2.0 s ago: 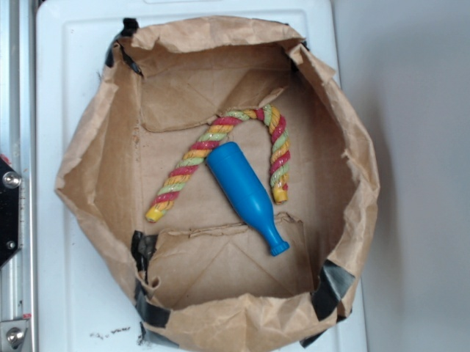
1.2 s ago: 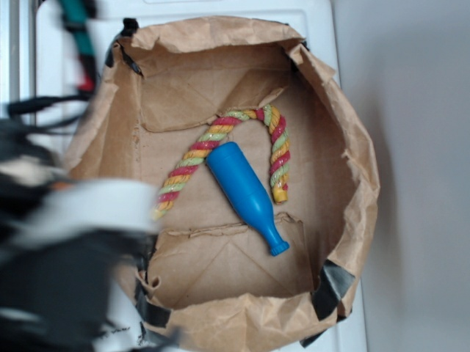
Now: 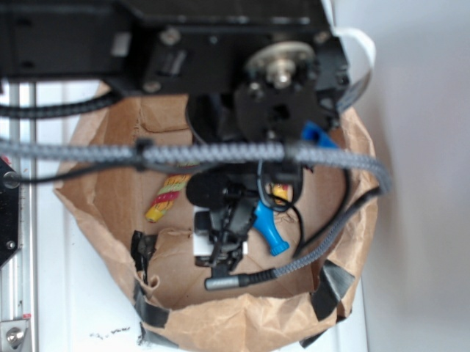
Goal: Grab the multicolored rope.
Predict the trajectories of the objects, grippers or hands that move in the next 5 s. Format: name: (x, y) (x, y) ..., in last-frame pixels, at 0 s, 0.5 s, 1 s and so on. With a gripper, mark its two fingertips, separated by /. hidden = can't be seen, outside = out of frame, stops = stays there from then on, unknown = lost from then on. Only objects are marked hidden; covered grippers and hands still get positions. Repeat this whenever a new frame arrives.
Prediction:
multicolored twisted rope: (225, 150) (225, 150) (225, 150) (225, 150) (225, 150) (225, 150) (225, 150) (229, 150) (232, 150) stops
black robot gripper: (221, 238)/(231, 139) (241, 228)/(253, 129) (240, 200)/(249, 117) (240, 173)/(245, 104) (256, 158)/(256, 99) (258, 160)/(258, 104) (259, 161)/(259, 106) (270, 163)/(270, 115) (276, 160)/(277, 123) (277, 154)/(278, 128) (264, 153)/(268, 125)

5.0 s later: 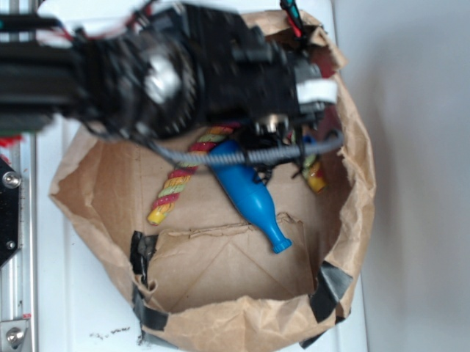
blue plastic bottle: (245, 191) (245, 191) (245, 191) (245, 191) (256, 186) (206, 266) (239, 276) (232, 270) (223, 264) stops
black robot gripper: (264, 153)/(268, 125) (246, 144)/(254, 100) (236, 139)/(251, 70) (249, 163)/(259, 94) (269, 177)/(276, 117) (252, 204)/(270, 145) (271, 202)/(292, 144) (282, 198)/(304, 134) (297, 194)/(318, 126) (310, 195)/(323, 135) (309, 195)/(322, 141)

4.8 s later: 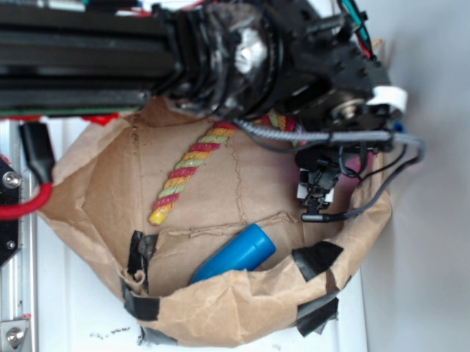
multicolored twisted rope: (238, 149) (238, 149) (238, 149) (237, 149) (234, 148) (231, 148) (227, 147) (231, 145) (238, 142) (225, 140) (210, 114)
black robot gripper: (313, 194)/(323, 139) (304, 197)/(320, 144) (300, 197)/(317, 149) (297, 191)/(310, 158) (291, 184)/(305, 151) (284, 178)/(302, 138) (277, 173)/(298, 126) (282, 167)/(300, 125) (294, 161)/(305, 132) (279, 147)/(288, 128) (246, 119)/(254, 98)

